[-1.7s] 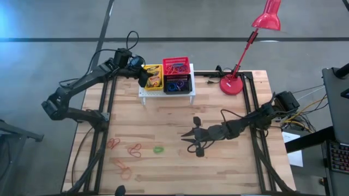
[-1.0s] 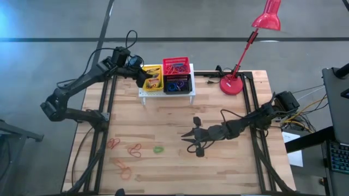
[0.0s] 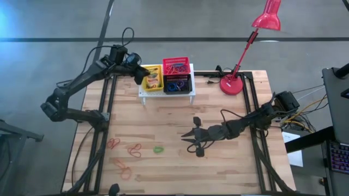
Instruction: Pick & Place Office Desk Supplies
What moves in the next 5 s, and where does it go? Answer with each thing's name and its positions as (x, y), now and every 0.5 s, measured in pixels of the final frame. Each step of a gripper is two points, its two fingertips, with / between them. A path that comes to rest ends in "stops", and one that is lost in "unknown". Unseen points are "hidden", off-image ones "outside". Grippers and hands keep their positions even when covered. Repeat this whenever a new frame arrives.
red rubber band: (135, 150) (135, 150) (135, 150) (135, 150) (135, 150) (135, 150) (135, 150) (135, 150) (140, 148) (158, 142) (168, 139)
robot's left gripper: (147, 71)/(150, 74) (140, 71)/(143, 75) (139, 76)/(139, 76) (142, 73)/(142, 73) (136, 86)/(136, 86) (145, 139)/(145, 139) (128, 156)/(128, 156) (132, 145)/(134, 150) (136, 148)/(136, 148) (161, 141)/(161, 141) (170, 138)/(170, 138)
robot's right gripper: (181, 139)/(181, 137) (181, 140)/(181, 137) (181, 139)/(181, 137) (181, 139)/(181, 137) (181, 140)/(181, 138) (180, 141)/(180, 139) (177, 139)/(177, 137) (177, 139)/(177, 137) (177, 139)/(177, 137) (177, 140)/(177, 138) (174, 139)/(174, 134)

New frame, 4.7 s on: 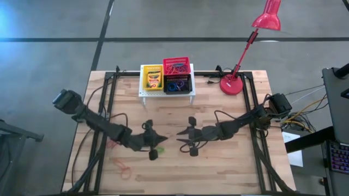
red rubber band: (167, 139) (168, 139) (170, 138) (170, 138) (171, 135) (173, 104) (177, 73) (179, 65) (178, 66) (177, 67) (176, 69)
robot's right gripper: (177, 140)/(176, 136) (172, 141)/(172, 137) (170, 137)/(170, 135) (171, 138)/(170, 133) (172, 136)/(172, 135) (174, 107)/(174, 107) (182, 57)/(182, 57) (185, 56)/(185, 56) (185, 60)/(185, 60) (183, 64)/(186, 60) (187, 68)/(190, 64)

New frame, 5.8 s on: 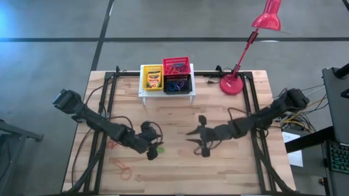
red rubber band: (113, 143) (113, 143) hidden hidden hidden hidden hidden (138, 143) (162, 144) (168, 142) (168, 141)
robot's left gripper: (162, 136)/(164, 142) (124, 148)/(127, 152) (111, 145)/(115, 148) (114, 143)/(115, 144) (136, 144)/(136, 144) (129, 143)/(129, 143) (112, 138)/(117, 143) (124, 143)/(124, 143) (165, 147)/(165, 147) (168, 141)/(168, 142) (168, 141)/(168, 142)
robot's right gripper: (186, 138)/(186, 134) (183, 140)/(183, 137) (180, 139)/(180, 136) (181, 139)/(181, 136) (181, 139)/(181, 137) (181, 139)/(181, 137) (181, 139)/(181, 137) (181, 139)/(181, 137) (180, 140)/(180, 136) (175, 143)/(173, 135) (167, 143)/(167, 138)

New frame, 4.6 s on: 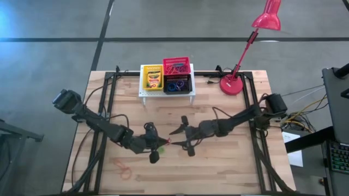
red rubber band: (168, 142) (168, 140) (174, 128) (174, 103) (174, 78) (175, 69) stops
robot's left gripper: (168, 141)/(168, 142) (168, 141)/(168, 142) (162, 134)/(164, 141) (160, 132)/(163, 139) (160, 133)/(163, 139) (160, 137)/(162, 143) (131, 159)/(134, 163) (116, 158)/(120, 161) (115, 158)/(118, 161) (123, 159)/(123, 159) (155, 143)/(155, 143)
robot's right gripper: (171, 143)/(170, 135) (167, 142)/(167, 139) (174, 127)/(174, 127) (175, 70)/(175, 70) (176, 66)/(178, 64) (185, 75)/(188, 69) (183, 123)/(184, 117) (184, 129)/(185, 123) (184, 128)/(185, 123) (184, 129)/(184, 124) (174, 138)/(174, 133)

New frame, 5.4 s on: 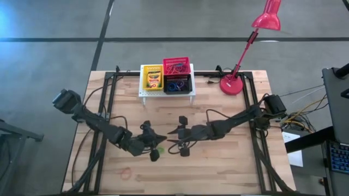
orange rubber band: (169, 137) (168, 137) (173, 111) (175, 96) (176, 81) (178, 69) stops
green hair tie: (158, 150) (158, 150) (158, 150) (158, 150) (158, 150) (158, 150) (158, 150) (156, 150) hidden (165, 146) (165, 144)
robot's left gripper: (167, 137)/(167, 137) (166, 137)/(166, 137) (159, 133)/(161, 138) (159, 132)/(162, 138) (159, 132)/(162, 138) (159, 135)/(162, 140) (158, 146)/(159, 152) (158, 145)/(159, 150) (161, 145)/(161, 146) (168, 144)/(168, 145) (167, 144)/(167, 147)
robot's right gripper: (168, 140)/(168, 135) (170, 136)/(170, 136) (175, 111)/(175, 111) (175, 69)/(175, 69) (178, 69)/(180, 65) (177, 103)/(177, 97) (186, 141)/(186, 137) (179, 138)/(179, 135) (175, 140)/(175, 136) (166, 148)/(164, 142) (166, 144)/(166, 143)

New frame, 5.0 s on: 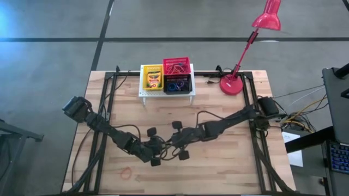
green hair tie: (165, 144) (181, 118) (174, 84) (173, 87) stops
orange rubber band: (126, 174) (126, 174) (126, 174) (126, 174) (126, 174) hidden hidden hidden (156, 147) (169, 139) (170, 139)
robot's left gripper: (167, 144)/(167, 147) (167, 141)/(168, 149) (167, 140)/(168, 147) (167, 140)/(168, 148) (152, 150)/(153, 156) (124, 165)/(126, 169) (127, 165)/(129, 168) (130, 166)/(130, 166) (159, 145)/(159, 145) (169, 138)/(169, 138) (170, 138)/(170, 138)
robot's right gripper: (166, 144)/(166, 143) (178, 120)/(178, 119) (176, 82)/(176, 81) (173, 85)/(175, 80) (185, 131)/(183, 125) (188, 135)/(188, 130) (187, 134)/(187, 129) (187, 134)/(187, 129) (181, 139)/(181, 134) (175, 141)/(175, 135) (173, 142)/(173, 136)

